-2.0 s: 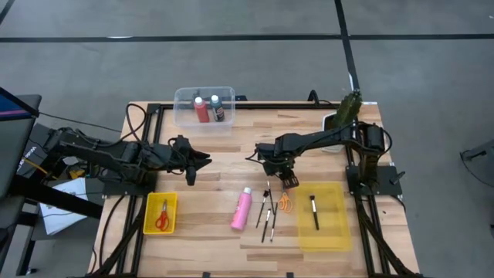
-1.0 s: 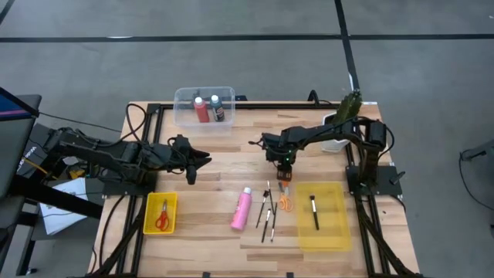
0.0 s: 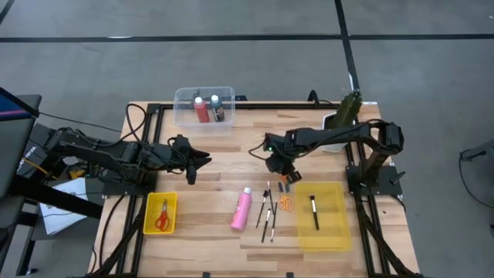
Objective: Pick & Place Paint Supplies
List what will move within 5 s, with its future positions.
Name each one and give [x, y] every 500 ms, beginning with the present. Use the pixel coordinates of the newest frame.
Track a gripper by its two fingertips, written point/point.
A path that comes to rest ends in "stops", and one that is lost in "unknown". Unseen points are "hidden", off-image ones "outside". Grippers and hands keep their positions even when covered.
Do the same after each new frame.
large orange scissors: [284, 181] [284, 181] [284, 181] [285, 180] [286, 180] [285, 180] [285, 180] [284, 180] [283, 176] [280, 171] [278, 165]
robot's right gripper: [278, 173]/[275, 167] [278, 172]/[281, 167] [279, 170]/[284, 167] [276, 179]/[281, 176] [275, 179]/[279, 175] [273, 184]/[277, 179] [270, 185]/[273, 180] [271, 185]/[275, 180] [275, 186]/[278, 181] [276, 182]/[276, 181] [271, 167]/[271, 167]

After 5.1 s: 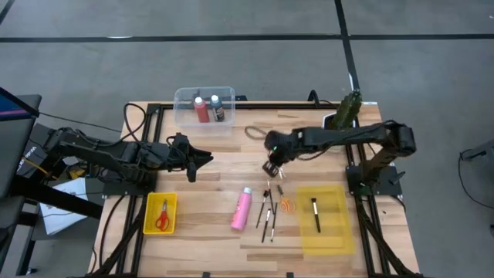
large orange scissors: [277, 164] [271, 144] [268, 138] [266, 137] [265, 138] [262, 143] [258, 147] [240, 150] [221, 154] [192, 175] [168, 196]
robot's left gripper: [211, 153]/[213, 157] [231, 156]/[233, 159] [256, 150]/[260, 153] [266, 145]/[270, 148] [267, 149]/[270, 152] [266, 148]/[270, 151] [268, 151]/[269, 152] [266, 153]/[266, 153] [233, 159]/[234, 160] [190, 184]/[191, 184] [167, 208]/[168, 209]
robot's right gripper: [269, 161]/[269, 160] [268, 139]/[268, 139] [263, 132]/[263, 132] [262, 132]/[262, 132] [260, 135]/[260, 135] [257, 142]/[257, 142] [256, 145]/[256, 144] [259, 145]/[261, 138] [273, 132]/[277, 126] [275, 126]/[279, 120] [275, 126]/[279, 120]

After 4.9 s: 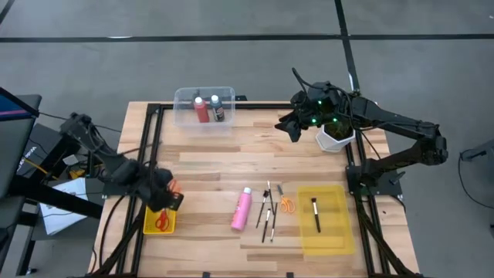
large orange scissors: [169, 193] [164, 206] [162, 212] stops
robot's left gripper: [172, 203]/[172, 203] [158, 217]/[159, 217] [158, 215]/[159, 215] [161, 216]/[161, 217] [161, 215]/[162, 216] [161, 215]/[161, 216] [159, 215]/[163, 216] [159, 215]/[163, 217] [165, 223]/[169, 225] [175, 224]/[177, 225] [198, 197]/[200, 197]
robot's right gripper: [275, 126]/[279, 120] [275, 126]/[279, 120] [275, 126]/[279, 120] [275, 126]/[279, 120] [275, 124]/[279, 118] [276, 121]/[280, 116] [276, 121]/[280, 116] [276, 121]/[280, 116] [276, 121]/[280, 116] [276, 123]/[280, 118] [282, 137]/[286, 131]

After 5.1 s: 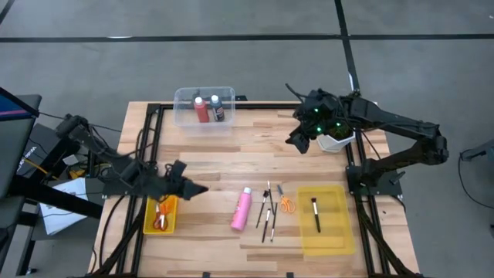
pink paint bottle: [242, 209] [242, 209] [242, 209] [242, 209] [242, 209] [242, 209] [241, 209] [240, 208] [230, 181] [220, 154] [208, 134]
robot's left gripper: [206, 188]/[207, 189] [235, 149]/[235, 150] [250, 165]/[252, 169] [252, 177]/[262, 184] [240, 183]/[250, 189] [240, 185]/[249, 190] [240, 188]/[249, 193] [243, 188]/[248, 189] [242, 162]/[247, 163] [212, 131]/[218, 132] [199, 114]/[205, 115]
robot's right gripper: [286, 142]/[289, 136] [293, 141]/[297, 134] [302, 139]/[306, 133] [310, 138]/[313, 132] [312, 139]/[315, 132] [312, 139]/[315, 132] [312, 139]/[315, 132] [312, 139]/[315, 132] [313, 138]/[316, 132] [316, 135]/[319, 129] [316, 134]/[319, 127]

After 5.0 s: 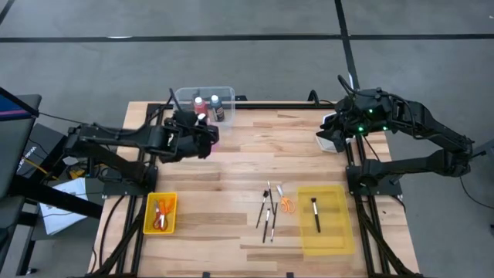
pink paint bottle: [208, 134] [203, 114] [206, 108] [206, 115] [208, 119] [211, 121] stops
robot's left gripper: [199, 114]/[205, 115] [193, 96]/[199, 96] [196, 85]/[202, 86] [199, 99]/[204, 99] [196, 100]/[202, 100] [204, 104]/[210, 104] [204, 106]/[210, 106] [203, 108]/[208, 108] [199, 107]/[211, 107] [200, 96]/[211, 98] [220, 104]/[226, 111]
robot's right gripper: [316, 134]/[319, 127] [315, 133]/[319, 127] [315, 131]/[320, 125] [316, 127]/[321, 122] [315, 127]/[320, 122] [313, 127]/[318, 121] [313, 126]/[318, 121] [313, 126]/[318, 121] [312, 126]/[318, 121] [311, 125]/[316, 120] [299, 129]/[305, 125]

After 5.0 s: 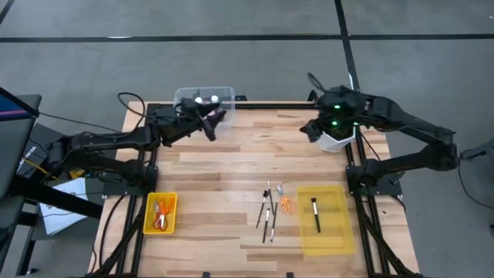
robot's left gripper: [220, 104]/[226, 111] [215, 101]/[221, 108] [216, 110]/[222, 117] [218, 112]/[223, 119] stops
robot's right gripper: [299, 129]/[305, 125] [277, 153]/[285, 151] [270, 175]/[278, 173] [270, 190]/[279, 188] [272, 196]/[281, 194] [276, 205]/[285, 202] [278, 201]/[284, 196] [289, 202]/[291, 196] [296, 203]/[297, 197] [298, 200]/[298, 194] [292, 199]/[292, 193]

